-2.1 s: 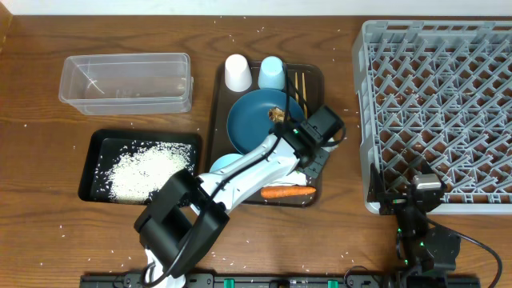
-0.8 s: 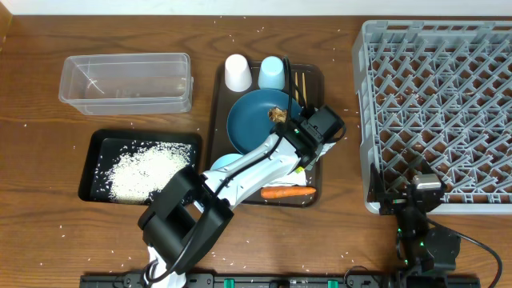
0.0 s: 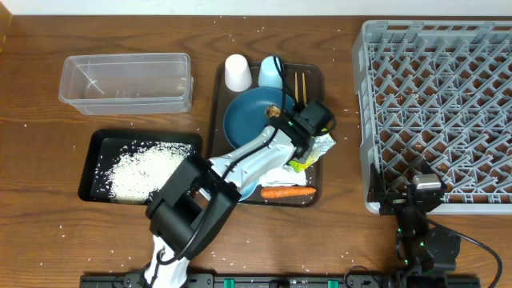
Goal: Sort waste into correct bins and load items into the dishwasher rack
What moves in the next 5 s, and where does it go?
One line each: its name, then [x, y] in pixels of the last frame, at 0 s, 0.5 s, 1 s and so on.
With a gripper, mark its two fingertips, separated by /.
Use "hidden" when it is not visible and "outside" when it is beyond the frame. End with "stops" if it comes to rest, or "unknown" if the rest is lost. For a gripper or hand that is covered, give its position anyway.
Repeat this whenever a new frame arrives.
dark blue plate: [262, 122] [261, 121] [256, 123] [252, 124] [254, 117] [214, 127] [178, 137] [172, 142] [166, 146] [153, 153] [168, 142]
brown food scrap: [275, 112] [274, 112] [267, 112] [262, 111] [258, 101] [213, 134] [175, 161] hidden hidden [150, 187] [150, 187]
small light blue bowl: [233, 177] [233, 177] [226, 179] stops
robot's left gripper: [282, 138]/[295, 145] [281, 143]/[290, 147] [284, 144]/[285, 144] [289, 137]/[290, 137] [293, 124]/[294, 124] [277, 120]/[278, 120] [214, 114]/[215, 114] [197, 120]/[197, 119] [163, 117]/[163, 117] [144, 129]/[143, 128] [160, 127]/[160, 126]

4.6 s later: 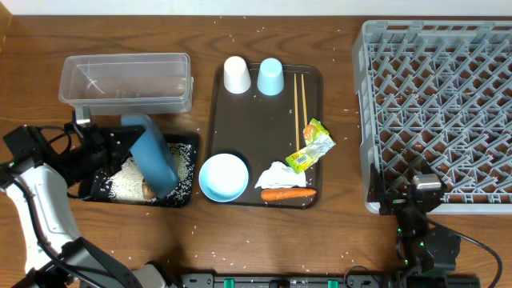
dark blue plate: [150, 155] [172, 138] [205, 120] [241, 114] [248, 119] [258, 122] [265, 122] stops
robot's left gripper: [142, 128]/[142, 128] [168, 125]/[169, 125] [226, 113]/[227, 113] [277, 115]/[278, 116] [273, 120]/[277, 120] [270, 118]/[280, 120] [271, 137]/[306, 149] [260, 182]/[298, 175] [270, 202]/[301, 177] [279, 207]/[299, 174] [286, 203]/[297, 179]

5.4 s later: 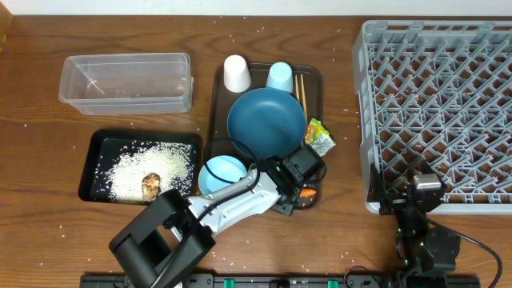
orange carrot: [288, 194] [288, 194] [288, 195] [286, 194] [284, 192] [282, 192] [282, 192] [281, 193] [283, 188] [284, 181] [277, 182]
robot's left gripper: [286, 202]/[294, 184] [285, 202]/[290, 190] [284, 201]/[290, 190] [292, 192]/[297, 185] [279, 197]/[290, 184] [276, 196]/[287, 184] [274, 194]/[285, 182] [275, 192]/[282, 184] [281, 184]/[287, 178] [284, 177]/[290, 170] [272, 179]/[278, 172]

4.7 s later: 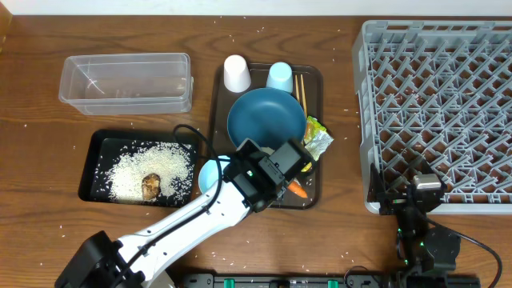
orange carrot: [282, 179] [274, 184] [274, 185] [273, 186] [276, 189] [279, 193] [279, 194] [276, 198] [273, 197] [256, 184] [185, 155]
robot's left gripper: [279, 176]/[285, 170] [271, 182]/[277, 175] [270, 183]/[276, 176] [269, 183]/[276, 177] [273, 189]/[280, 182] [270, 193]/[286, 180] [272, 199]/[283, 190] [274, 198]/[281, 192] [274, 195]/[280, 191] [263, 181]/[268, 176] [177, 153]/[180, 146]

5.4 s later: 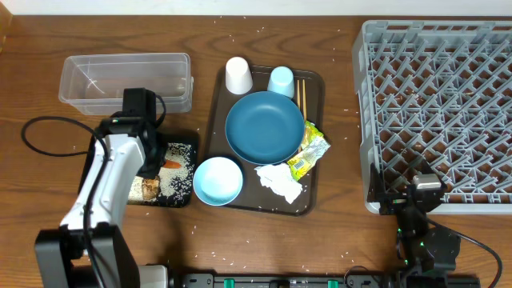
crumpled white napkin: [279, 182] [279, 182] [279, 182] [279, 182] [279, 182] [279, 182] [279, 182] [279, 183] [280, 185] [285, 189] [276, 170]
robot's left gripper: [150, 164]/[154, 155] [145, 170]/[151, 156] [153, 171]/[168, 144] [222, 175]/[255, 163] [251, 190]/[288, 190] [273, 198]/[301, 186] [276, 196]/[295, 181] [272, 188]/[286, 176] [279, 184]/[280, 183] [288, 199]/[289, 199] [253, 142]/[254, 141]

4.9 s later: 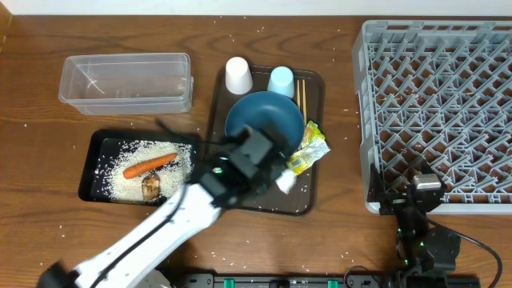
crumpled white napkin: [276, 170] hidden hidden hidden [138, 101] stops
robot's left gripper: [273, 161]/[273, 161] [161, 81]/[162, 80] [123, 84]/[133, 61] [145, 84]/[168, 57] [252, 135]/[287, 137] [279, 156]/[316, 171] [306, 134]/[339, 154] [315, 137]/[345, 161] [312, 134]/[339, 159] [314, 138]/[338, 163] [319, 144]/[330, 155]

